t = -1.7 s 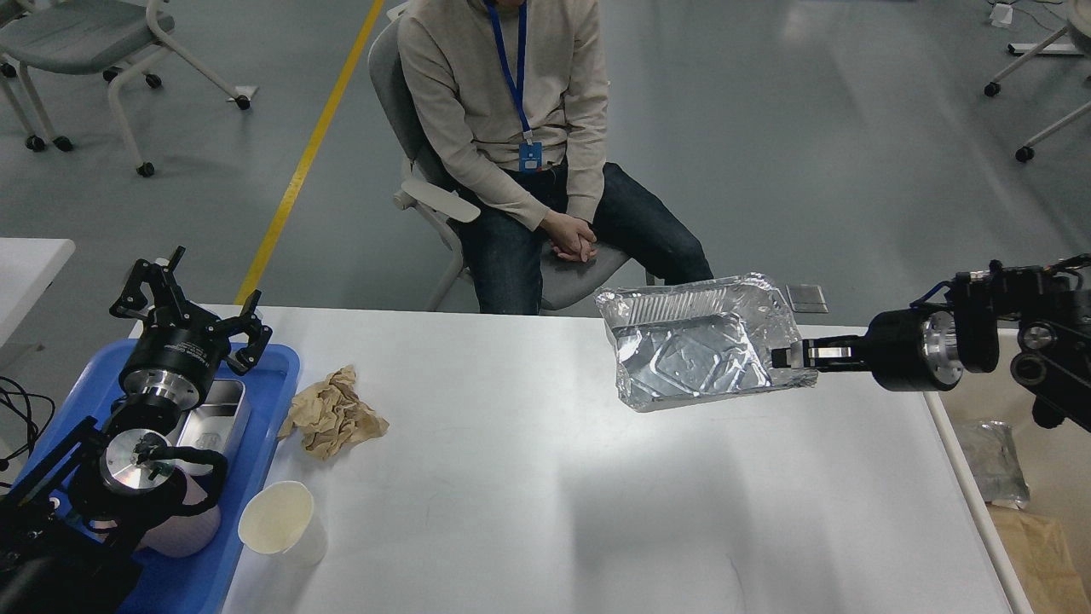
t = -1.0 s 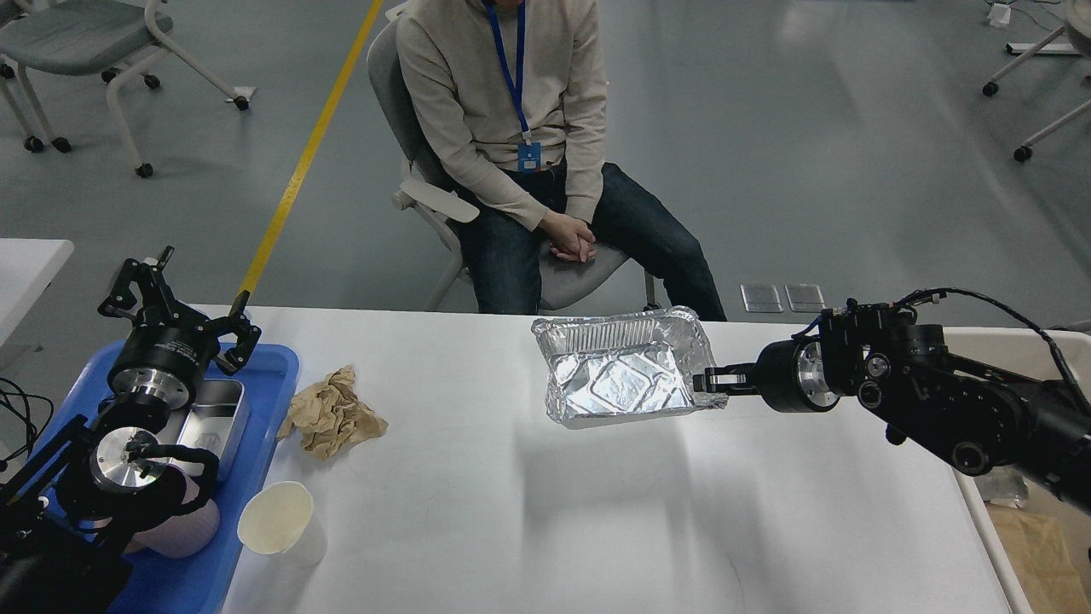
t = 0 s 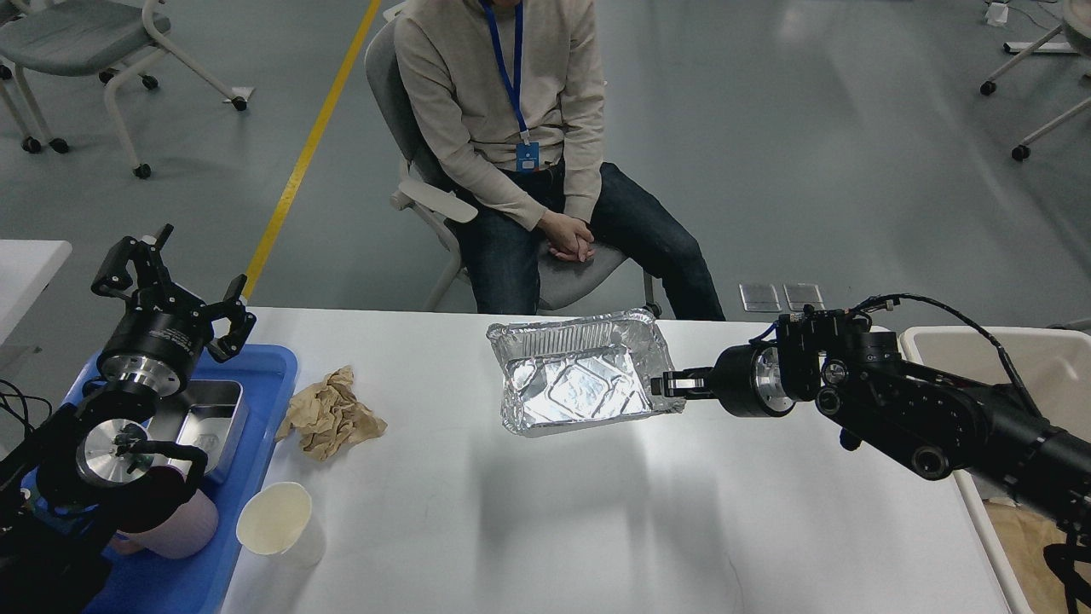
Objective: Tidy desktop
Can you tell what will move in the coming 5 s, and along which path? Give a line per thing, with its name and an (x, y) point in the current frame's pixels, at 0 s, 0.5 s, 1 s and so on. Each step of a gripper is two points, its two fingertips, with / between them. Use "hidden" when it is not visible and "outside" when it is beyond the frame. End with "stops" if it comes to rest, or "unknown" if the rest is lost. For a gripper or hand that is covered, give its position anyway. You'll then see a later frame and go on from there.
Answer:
robot's left gripper: (171, 228)/(237, 274) (58, 185)/(122, 244) (127, 195)/(182, 263) (99, 240)/(151, 304) (58, 291)/(93, 361) (84, 328)/(97, 401) (91, 305)/(79, 373) (82, 323)/(53, 385) (156, 329)/(121, 380) (221, 387)/(187, 436) (250, 440)/(209, 486)

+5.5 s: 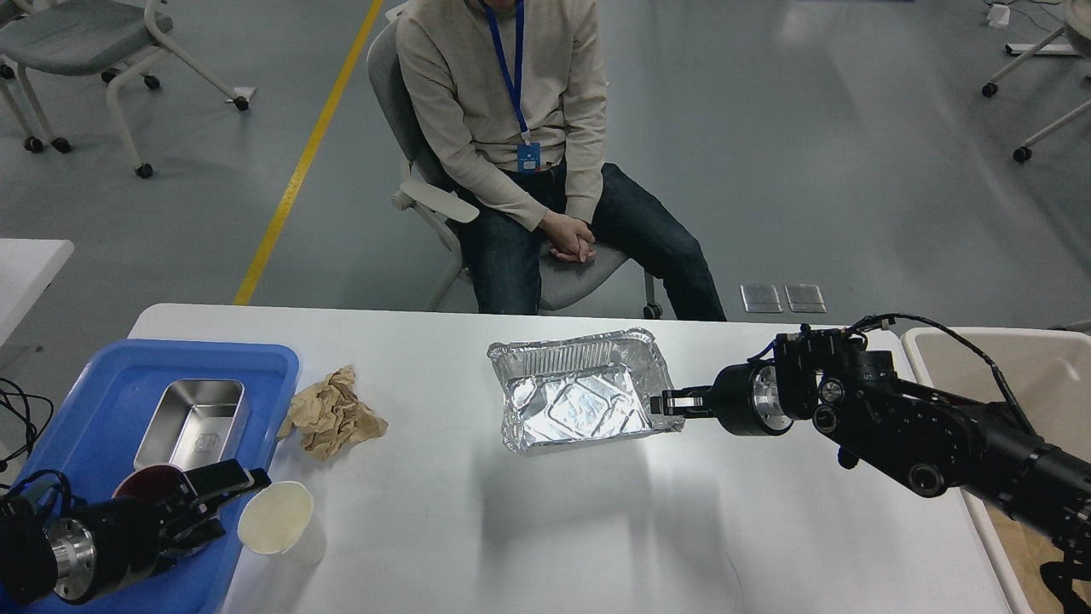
white paper cup: (283, 524) (283, 524) (296, 535) (294, 512) (214, 430) (238, 314) (392, 275) (513, 317) (592, 354) (624, 376) (630, 386)
robot's left gripper: (268, 480)/(229, 522) (273, 520)/(247, 545) (272, 541)/(266, 545) (267, 525)/(267, 526) (170, 436)/(170, 437) (197, 312)/(197, 312) (364, 268)/(363, 269) (483, 298)/(482, 298) (578, 348)/(573, 347) (572, 356)/(565, 354) (586, 298)/(531, 290)

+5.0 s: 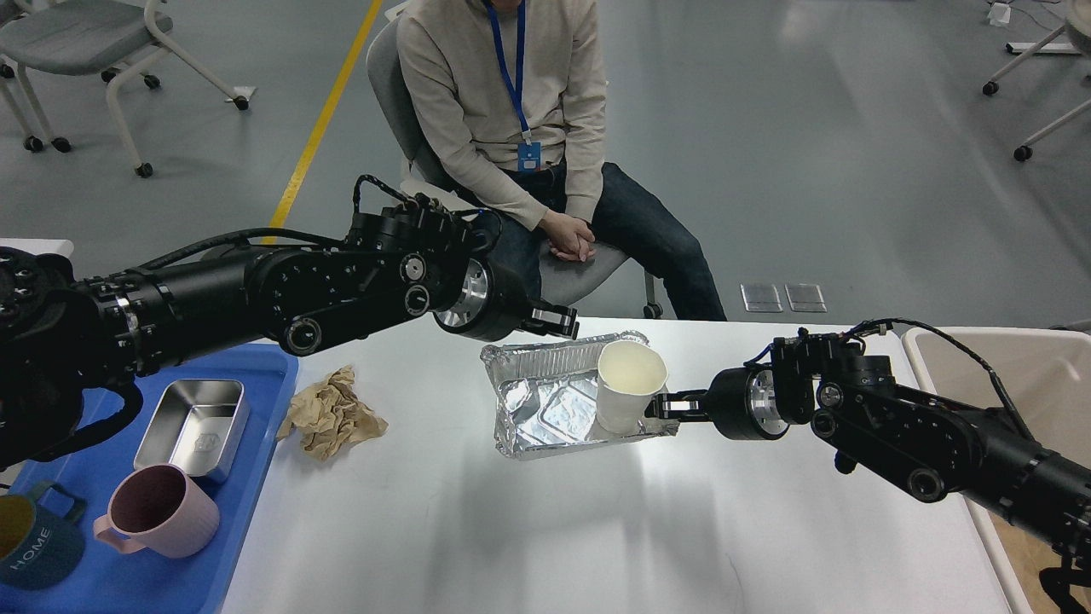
aluminium foil tray: (578, 394) (588, 396) (595, 399) (601, 401) stops
white paper cup: (629, 385) (639, 387) (644, 392) (651, 395) stops
crumpled brown paper: (332, 414) (332, 414) (332, 414) (332, 414) (332, 414) (332, 414) (332, 414) (332, 414) (342, 408) (353, 401) (344, 375)
robot's left gripper: (591, 308)/(536, 300) (478, 231)/(423, 231) (232, 272)/(173, 286) (141, 304)/(79, 324) (207, 366)/(151, 389) (252, 373)/(204, 405) (309, 397)/(261, 421) (329, 395)/(280, 414) (349, 402)/(307, 415) (327, 420)/(327, 420) (303, 381)/(303, 381)
robot's right gripper: (641, 405)/(641, 405) (652, 408)/(652, 408) (657, 413)/(657, 413) (665, 415)/(665, 415) (661, 416)/(661, 416) stops

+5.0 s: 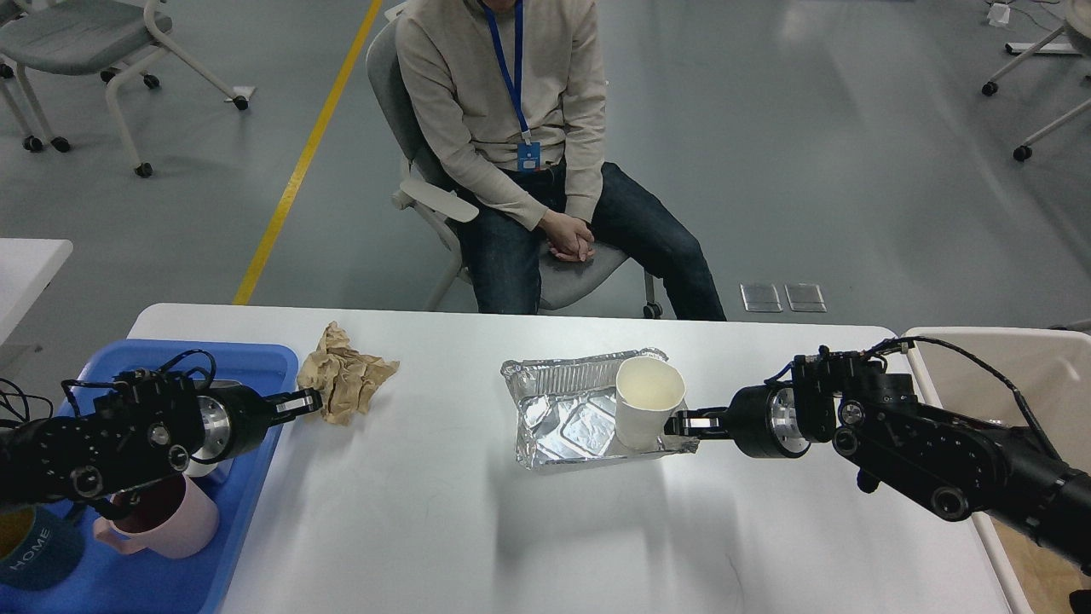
aluminium foil tray: (598, 408) (594, 408) (592, 406) (592, 405) (599, 402) (609, 394) (619, 385) (631, 376) (794, 343) (947, 360) (1087, 394)
white paper cup: (648, 401) (645, 399) (643, 398) (641, 395) (653, 389) (663, 379) (672, 368) (682, 358) (854, 339) hidden hidden
crumpled brown paper: (344, 375) (265, 325) (387, 280) (490, 321) (561, 358) (588, 370) (601, 377) (616, 382) (776, 334) (934, 348) (1080, 382)
robot's left gripper: (304, 382)/(304, 382) (224, 340)/(224, 340) (312, 280)/(312, 280) (468, 346)/(467, 346) (524, 379)/(524, 379) (574, 392)/(545, 389) (539, 262)/(492, 280) (408, 155)/(396, 214) (304, 188)/(324, 255) (283, 191)/(319, 253) (268, 192)/(313, 250)
robot's right gripper: (660, 422)/(660, 422) (657, 422)/(657, 422) (656, 423)/(656, 423) (655, 416)/(655, 416) (664, 411)/(664, 411) (662, 410)/(662, 410) (664, 409)/(664, 409) (691, 391)/(691, 391) (848, 371)/(848, 371) (1024, 415)/(1024, 415) outside

